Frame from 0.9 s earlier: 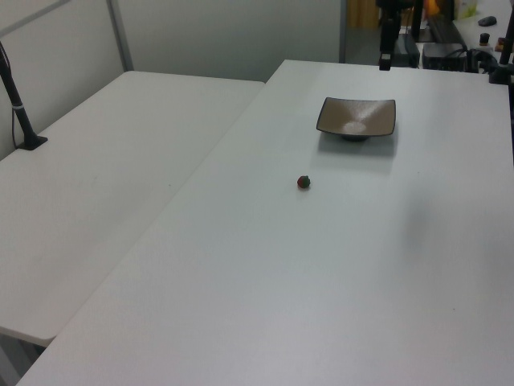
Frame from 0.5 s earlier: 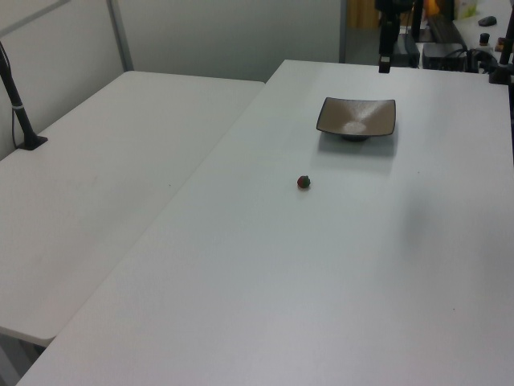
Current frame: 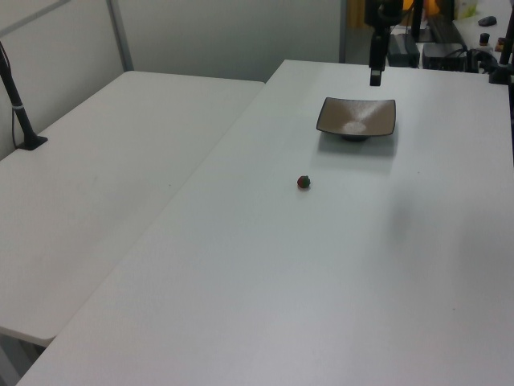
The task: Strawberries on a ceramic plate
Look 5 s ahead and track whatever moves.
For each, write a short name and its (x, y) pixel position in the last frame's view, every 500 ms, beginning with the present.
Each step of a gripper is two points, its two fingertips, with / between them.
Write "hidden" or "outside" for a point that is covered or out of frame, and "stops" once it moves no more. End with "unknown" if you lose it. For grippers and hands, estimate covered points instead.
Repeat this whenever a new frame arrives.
red strawberry: (304, 182) (304, 182) (304, 182) (304, 182) (304, 182) (304, 182) (304, 182) (303, 178) (300, 163) (322, 121) (350, 85)
gripper: (379, 72)/(375, 86) (357, 88)/(352, 103) (336, 107)/(329, 123) (326, 128)/(319, 145) (312, 146)/(306, 164) (306, 163)/(300, 181) (307, 169)/(302, 187) (306, 178)/(303, 187) (302, 171)/(300, 177) (321, 122)/(319, 127) (353, 83)/(351, 88)

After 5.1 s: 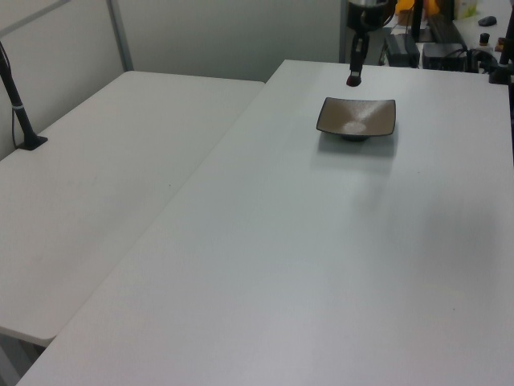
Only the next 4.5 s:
red strawberry: (353, 81) (374, 67) (387, 79) (376, 97) (355, 117) (349, 126) stops
gripper: (355, 80)/(354, 85) (375, 66)/(375, 70) (388, 78)/(390, 82) (377, 95)/(379, 100) (356, 116)/(357, 121) (349, 115)/(351, 128) (371, 65)/(372, 79) (402, 37)/(403, 48) (393, 51)/(389, 63) (384, 62)/(379, 75)

